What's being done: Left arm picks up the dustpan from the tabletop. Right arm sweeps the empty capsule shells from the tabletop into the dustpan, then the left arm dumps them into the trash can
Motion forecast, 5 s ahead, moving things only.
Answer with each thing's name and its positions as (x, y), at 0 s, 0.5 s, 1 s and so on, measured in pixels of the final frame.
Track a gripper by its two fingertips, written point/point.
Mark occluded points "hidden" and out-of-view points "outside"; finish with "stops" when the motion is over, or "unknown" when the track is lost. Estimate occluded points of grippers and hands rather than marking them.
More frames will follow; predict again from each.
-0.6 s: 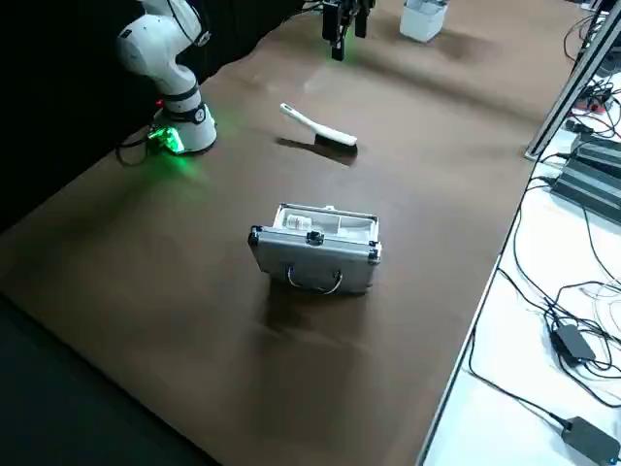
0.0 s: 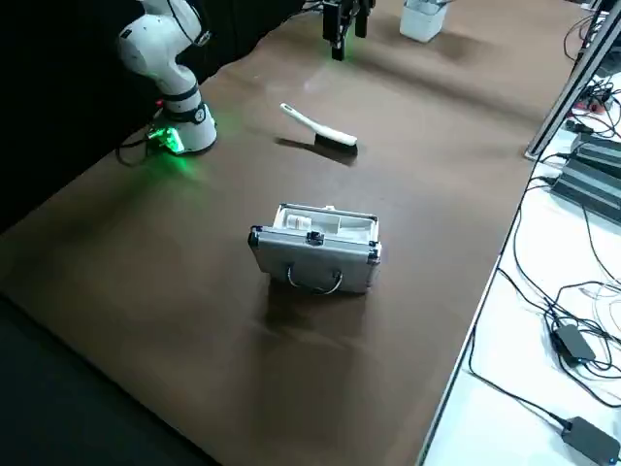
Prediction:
pale green dustpan: (440, 0) (440, 0) (440, 0) (440, 0) (439, 0) (437, 0) (436, 0) (435, 0) (435, 0) (435, 0) (457, 0)

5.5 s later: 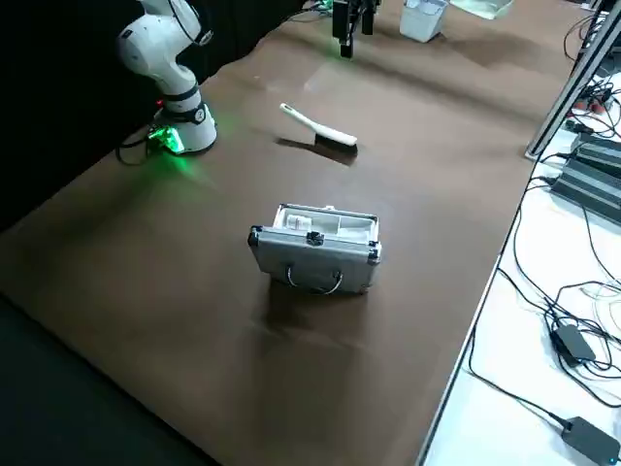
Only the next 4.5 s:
pale green dustpan: (482, 1) (485, 18) (487, 30) stops
left gripper: (346, 56)/(367, 34) (346, 56)/(367, 34) (347, 56)/(367, 34) (348, 56)/(368, 33) (340, 54)/(362, 31) (331, 53)/(356, 29) (329, 52)/(354, 30) (328, 51)/(353, 29) stops

